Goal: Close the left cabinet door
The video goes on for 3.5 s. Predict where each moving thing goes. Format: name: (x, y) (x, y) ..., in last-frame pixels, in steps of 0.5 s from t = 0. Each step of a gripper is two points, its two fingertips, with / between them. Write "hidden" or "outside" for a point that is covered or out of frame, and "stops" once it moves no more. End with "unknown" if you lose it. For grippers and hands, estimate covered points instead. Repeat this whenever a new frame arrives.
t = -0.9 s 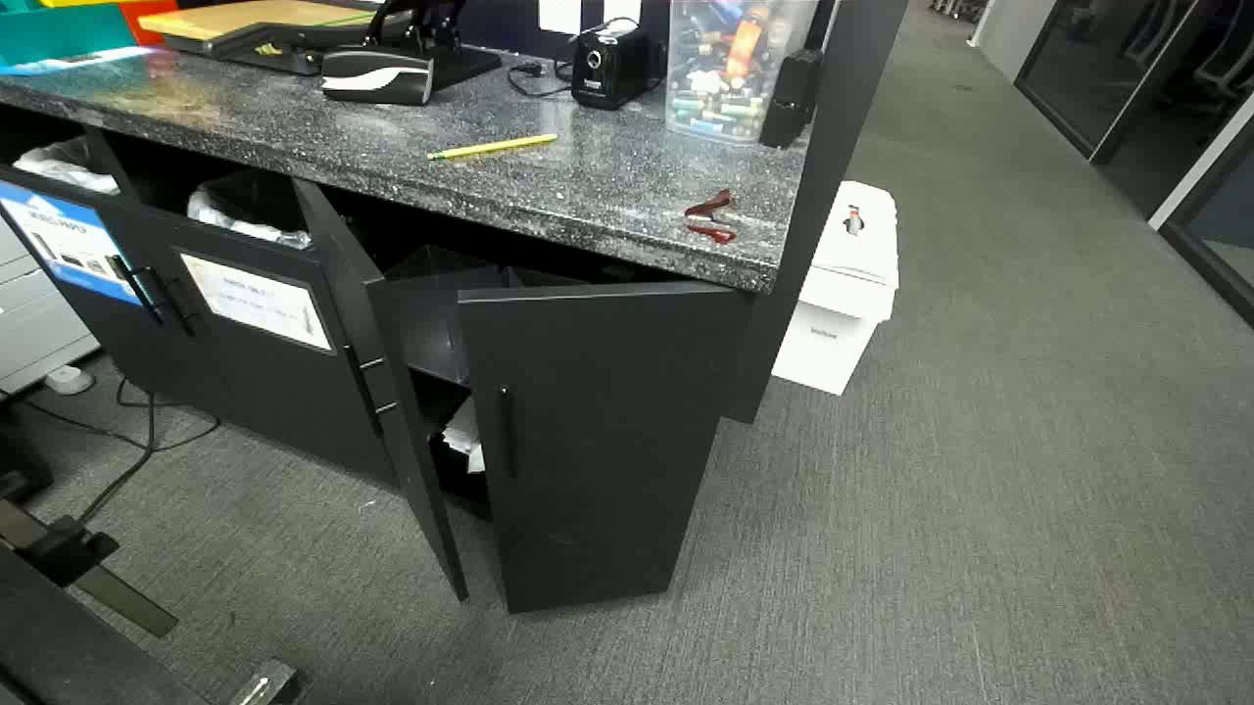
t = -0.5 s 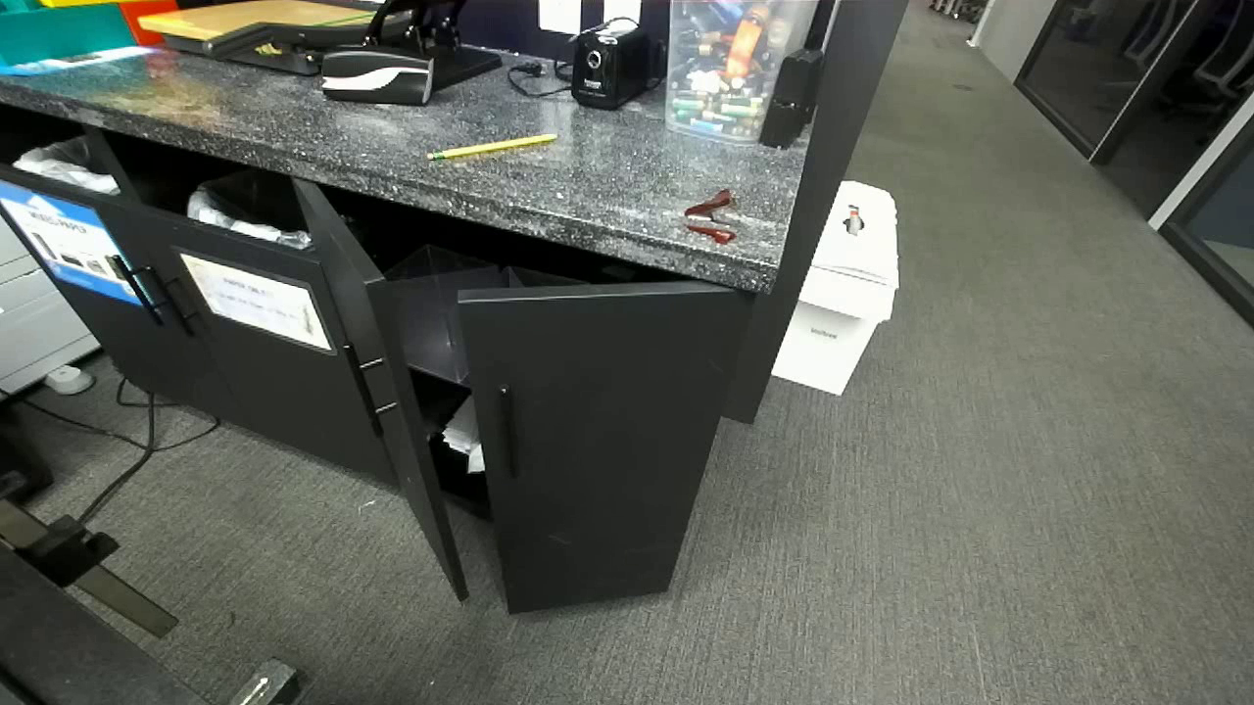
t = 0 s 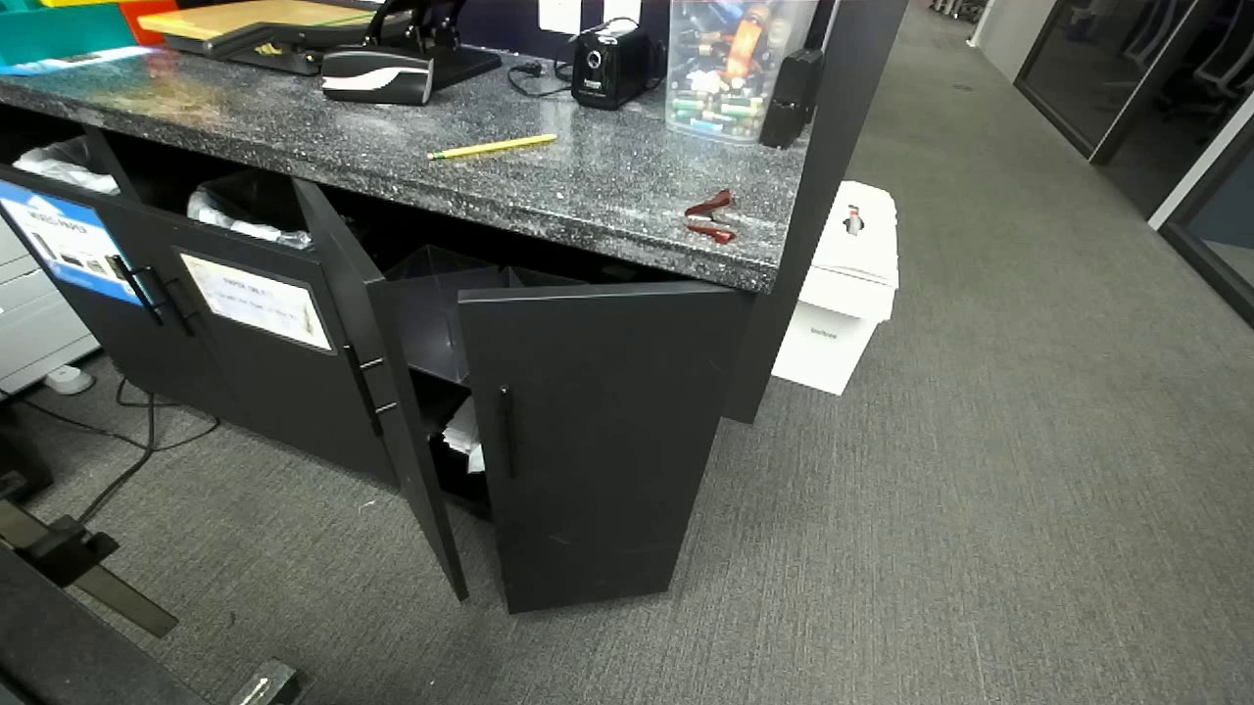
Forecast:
black cabinet door: (382, 388) (382, 388) (382, 388) (383, 388) (394, 386) (406, 380) (418, 374) (429, 368)
gripper: outside (225, 282)/(168, 241) (343, 381)/(300, 349) (357, 429)/(319, 405) (392, 409)/(370, 397) (443, 387)/(435, 383) (478, 361)/(470, 358) (487, 340)/(468, 331)

